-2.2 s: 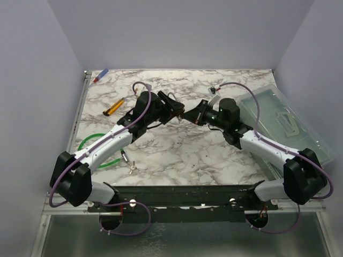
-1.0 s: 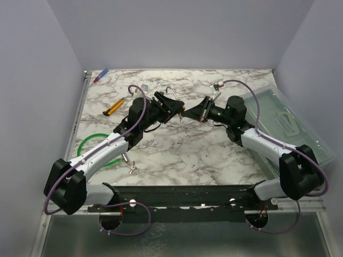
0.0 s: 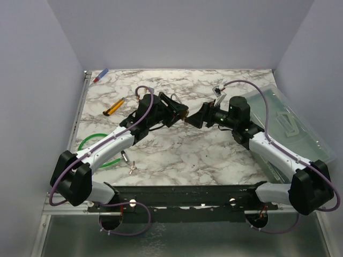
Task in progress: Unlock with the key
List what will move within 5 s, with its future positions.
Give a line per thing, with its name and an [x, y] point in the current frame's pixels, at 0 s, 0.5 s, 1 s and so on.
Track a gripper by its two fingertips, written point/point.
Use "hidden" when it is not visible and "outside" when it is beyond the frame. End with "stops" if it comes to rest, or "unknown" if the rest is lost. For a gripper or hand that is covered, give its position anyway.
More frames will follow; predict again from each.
brass padlock: [181, 107] [181, 108] [182, 107] [183, 106] [183, 107] [183, 109] [185, 110] [186, 110] [181, 111] stops
robot's left gripper: [181, 115]/[187, 107] [182, 117]/[187, 109] [184, 115]/[188, 107] [185, 113]/[188, 104] [185, 113]/[188, 105] [180, 117]/[188, 105] [164, 119]/[175, 115] [164, 114]/[172, 113] [167, 110]/[172, 109] [170, 109]/[173, 108] [172, 113]/[173, 110]
robot's right gripper: [186, 119]/[194, 116] [184, 114]/[192, 112] [183, 111]/[190, 111] [182, 109]/[188, 109] [185, 109]/[186, 109] [187, 111]/[189, 111] [191, 112]/[193, 111] [190, 111]/[191, 111] [187, 111]/[187, 111] [183, 113]/[184, 113] [184, 115]/[185, 115]

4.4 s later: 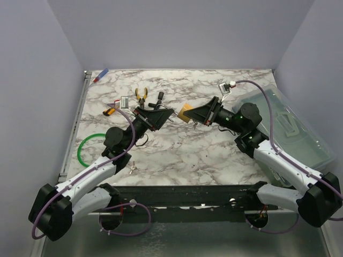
brass padlock: [178, 112] [180, 113] [182, 115] [183, 116] [180, 113] [177, 110] [171, 113] stops
robot's left gripper: [169, 108]/[172, 108] [172, 111]/[173, 109] [170, 118]/[174, 111] [158, 126]/[167, 119] [123, 117]/[143, 114] [119, 119]/[139, 117] [119, 120]/[139, 118] [119, 120]/[138, 117] [118, 120]/[138, 117] [119, 132]/[137, 125] [121, 151]/[136, 142]
robot's right gripper: [184, 112]/[184, 112] [184, 115]/[185, 114] [185, 116]/[187, 115] [188, 117]/[189, 117] [180, 116]/[182, 117] [180, 110]/[181, 111] [175, 113]/[176, 114] [173, 111]/[179, 115] [179, 102]/[189, 106] [178, 107]/[191, 109] [184, 117]/[197, 119]

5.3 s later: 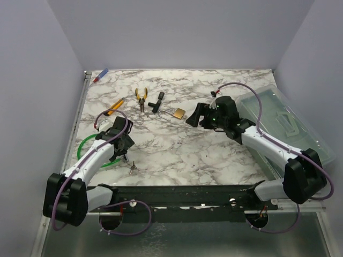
green cable lock: [100, 150] [102, 153] [134, 133] [152, 129] stops
small silver keys: [132, 168] [132, 168] [132, 168] [132, 168] [132, 168] [132, 168] [132, 168] [132, 168] [132, 167] [151, 168] [172, 169]
robot's left gripper: [115, 156]/[127, 146] [124, 150]/[125, 149] [152, 139]/[154, 139] [168, 139]/[178, 138] [148, 129]/[164, 126] [104, 128]/[123, 121] [86, 130]/[103, 119] [85, 131]/[102, 119] [85, 131]/[102, 119] [97, 127]/[115, 118] [131, 133]/[144, 129]
robot's right gripper: [187, 121]/[200, 123] [188, 123]/[201, 125] [192, 123]/[205, 124] [200, 125]/[214, 128] [190, 131]/[203, 129] [151, 151]/[158, 142] [136, 165]/[141, 158] [132, 169]/[136, 164] [135, 167]/[136, 166] [150, 165]/[150, 165] [177, 168]/[177, 168]

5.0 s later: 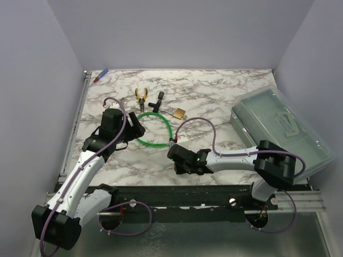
small silver keys: [172, 169] [186, 168] [190, 168] [188, 168] hidden hidden [189, 169] stops
robot's left gripper: [131, 133]/[144, 129] [154, 150]/[164, 146] [166, 153]/[175, 151] [166, 152]/[175, 149] [164, 150]/[173, 148] [162, 150]/[171, 148] stops
robot's right gripper: [176, 168]/[176, 168] [191, 168]/[191, 168] [193, 167]/[193, 167] [187, 168]/[196, 166] [185, 170]/[194, 165] [182, 169]/[188, 162] [181, 170]/[187, 162] [185, 173]/[191, 167] [186, 170]/[189, 167] [187, 166]/[188, 166] [187, 164]/[187, 164]

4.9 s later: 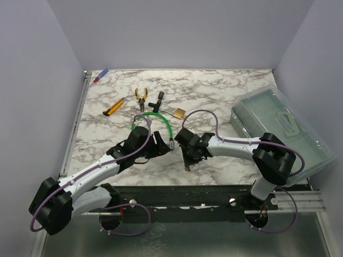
small silver keys: [188, 168] [186, 168] [185, 169] hidden [191, 170] [191, 170] [191, 170] [190, 171] [186, 171] [183, 174] [183, 176]
robot's right gripper: [187, 164]/[187, 164] [186, 164]/[186, 164] [183, 165]/[187, 164] [177, 171]/[185, 165] [179, 174]/[186, 168] [180, 171]/[188, 164] [182, 170]/[190, 163] [182, 167]/[184, 166] [178, 167]/[178, 167] [181, 168]/[181, 168] [179, 172]/[186, 168]

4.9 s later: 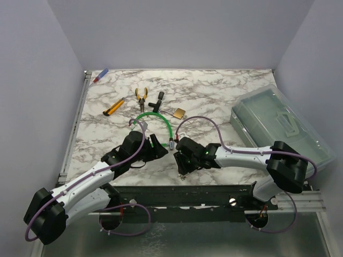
robot's right gripper: [179, 171]/[186, 168] [175, 176]/[184, 173] [174, 176]/[179, 174] [177, 175]/[177, 175] [183, 173]/[183, 172] [176, 177]/[186, 173] [178, 183]/[186, 176] [179, 183]/[184, 175] [179, 178]/[179, 177] [178, 177]/[178, 177] [178, 170]/[179, 170]

